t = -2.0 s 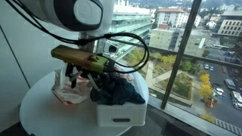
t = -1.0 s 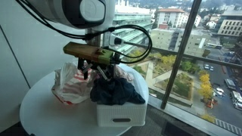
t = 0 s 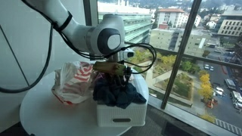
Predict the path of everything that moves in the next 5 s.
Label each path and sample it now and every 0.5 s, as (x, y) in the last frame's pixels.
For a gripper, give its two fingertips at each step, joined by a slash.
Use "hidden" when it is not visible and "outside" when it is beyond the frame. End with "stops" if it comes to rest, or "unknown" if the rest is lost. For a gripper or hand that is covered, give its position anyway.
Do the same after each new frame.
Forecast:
dark navy garment: (118, 93) (120, 88) (122, 84) (127, 75) (123, 51) (122, 43) (92, 40) (72, 40) (64, 42) (79, 48) (83, 62)
magenta cloth: (107, 76) (107, 75) (107, 74) (105, 74) (103, 82) (107, 93) (108, 91) stops
gripper: (123, 90)/(114, 88) (119, 87)/(118, 87) (128, 75)/(126, 74) (138, 43)/(136, 44) (134, 2)/(132, 3) outside outside outside outside (72, 7)/(71, 7) (80, 30)/(79, 30)

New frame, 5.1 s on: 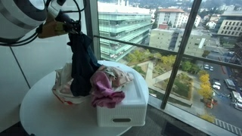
dark navy garment: (83, 65) (81, 74) (78, 83) (79, 87) (78, 88) (73, 84) stops
gripper: (81, 34)/(80, 35) (72, 55)/(71, 55) (83, 70)/(81, 70) (85, 78)/(84, 78) (80, 81)/(79, 82) (68, 76)/(67, 76) (67, 81)/(66, 81) (74, 79)/(73, 79) (79, 78)/(74, 79) (89, 72)/(78, 74) (101, 62)/(89, 64)

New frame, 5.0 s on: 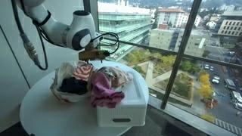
magenta cloth: (105, 92) (105, 92) (106, 93) (106, 94) (106, 95) (107, 93) (109, 79) (105, 57) (83, 44) (69, 46) (78, 62)
gripper: (101, 62)/(89, 64) (113, 70)/(99, 72) (108, 80)/(94, 81) (111, 89)/(96, 89) (110, 94)/(101, 94) (109, 92)/(108, 92) (113, 68)/(113, 68) (109, 39)/(108, 39) (85, 24)/(84, 24) (73, 29)/(73, 29) (83, 45)/(82, 45)

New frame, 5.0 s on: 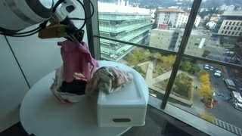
magenta cloth: (78, 62) (80, 73) (76, 76) (74, 80) (73, 82) (75, 84) stops
gripper: (83, 45)/(82, 45) (85, 58)/(84, 58) (75, 64)/(74, 64) (74, 75)/(73, 75) (69, 76)/(68, 76) (74, 80)/(74, 80) (78, 86)/(77, 86) (81, 81)/(74, 83) (95, 69)/(84, 73) (102, 68)/(93, 75) (103, 69)/(94, 77)

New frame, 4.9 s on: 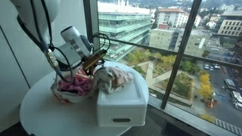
pale pink printed garment: (113, 79) (113, 79) (114, 79) (113, 78) (113, 72) (120, 68) (126, 76) (128, 81) (128, 83) stops
grey cloth: (107, 80) (107, 80) (108, 80) (108, 80) (105, 75) (109, 71) (114, 77) (115, 81) stops
gripper: (103, 69)/(94, 76) (101, 73)/(94, 79) (101, 75)/(99, 77) (101, 72)/(99, 73) (106, 57)/(105, 57) (118, 45)/(117, 46) (125, 55)/(124, 56) (125, 63)/(121, 65) (121, 65)/(110, 67) (124, 69)/(112, 70) (129, 71)/(116, 72)

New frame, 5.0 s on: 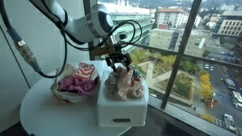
pale pink printed garment: (128, 85) (128, 84) (129, 85) (129, 85) (130, 86) (132, 79) (135, 68) (132, 58) (116, 47) (96, 45) (83, 58)
grey cloth: (115, 83) (115, 83) (116, 82) (116, 82) (117, 82) (119, 82) (121, 83) (123, 83) stops
gripper: (129, 71)/(116, 72) (133, 74)/(121, 74) (137, 72)/(126, 73) (139, 76)/(127, 75) (140, 77)/(132, 77) (138, 73)/(137, 73) (144, 55)/(143, 55) (146, 33)/(145, 34) (130, 17)/(129, 17) (101, 24)/(100, 24) (82, 47)/(81, 47)

